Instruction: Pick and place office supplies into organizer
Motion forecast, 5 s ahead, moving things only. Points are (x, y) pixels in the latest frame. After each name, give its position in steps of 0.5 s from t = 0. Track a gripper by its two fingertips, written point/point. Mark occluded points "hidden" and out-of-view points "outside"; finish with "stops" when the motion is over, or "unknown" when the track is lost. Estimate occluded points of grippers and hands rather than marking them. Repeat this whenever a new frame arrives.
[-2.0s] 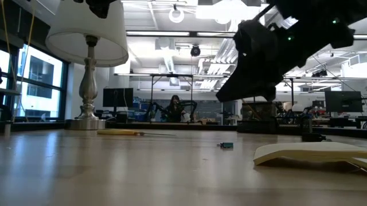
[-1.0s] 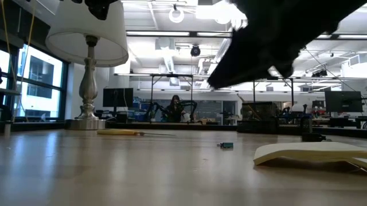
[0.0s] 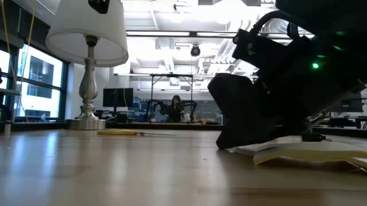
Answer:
robot's right gripper: (218, 147)/(232, 144) (218, 149)/(227, 147) (222, 149)/(227, 148) (224, 149)/(228, 148) (224, 146)/(225, 146) (225, 131)/(225, 131) (234, 109)/(234, 108) (206, 131)/(207, 125) (208, 99)/(204, 97) (204, 98)/(197, 96) (215, 86)/(207, 85)

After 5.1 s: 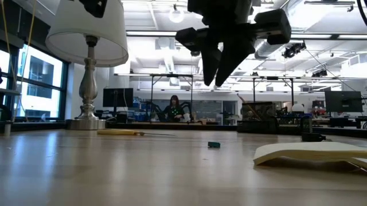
small teal binder clip: (214, 145) (214, 145) (214, 145) (214, 145) (208, 141) (204, 139) stops
robot's right gripper: (218, 86)/(209, 85) (214, 96)/(203, 95) (218, 118)/(199, 115) (220, 132)/(202, 130) (222, 146)/(207, 145) (203, 127)/(195, 125) (212, 127)/(204, 126) (202, 126)/(193, 125) (205, 127)/(196, 125) (213, 135)/(203, 133) (207, 134)/(198, 132)

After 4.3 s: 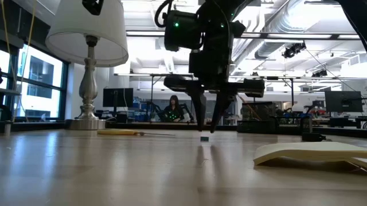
robot's right gripper: (212, 133)/(202, 132) (209, 134)/(200, 132) (206, 133)/(198, 132) (213, 143)/(203, 141) (213, 144)/(204, 142) (212, 137)/(197, 136) (216, 140)/(195, 137) (197, 137)/(186, 134) (189, 117)/(187, 117) (206, 125)/(213, 125) (180, 115)/(200, 119)

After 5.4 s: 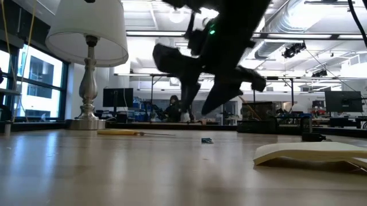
robot's right gripper: (184, 111)/(202, 113) (180, 141)/(197, 142) (191, 118)/(208, 119) (194, 138)/(209, 139) (198, 141)/(208, 141) (202, 136)/(208, 136) (207, 71)/(212, 70) (214, 63)/(217, 61) (233, 89)/(235, 87) (238, 95)/(240, 93) (242, 98)/(244, 96)

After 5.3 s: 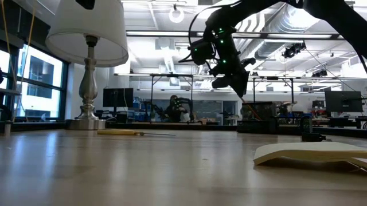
robot's right gripper: (243, 96)/(245, 94) (242, 97)/(246, 94) (227, 97)/(233, 94) (197, 93)/(202, 93) (224, 57)/(227, 58) outside (260, 26)/(261, 26) (280, 86)/(280, 83) (304, 122)/(292, 117) (321, 135)/(298, 128) (327, 144)/(303, 135)

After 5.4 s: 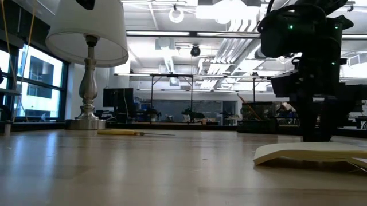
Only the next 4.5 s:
large black binder clip: (315, 137) (284, 118) (252, 98) (242, 96) (247, 105) hidden hidden hidden hidden hidden
robot's right gripper: (321, 143)/(307, 138) (283, 123)/(274, 119) (233, 85)/(232, 80) (245, 104)/(248, 101) (248, 107)/(252, 103) (247, 103)/(253, 103) (302, 88)/(303, 95) outside outside outside

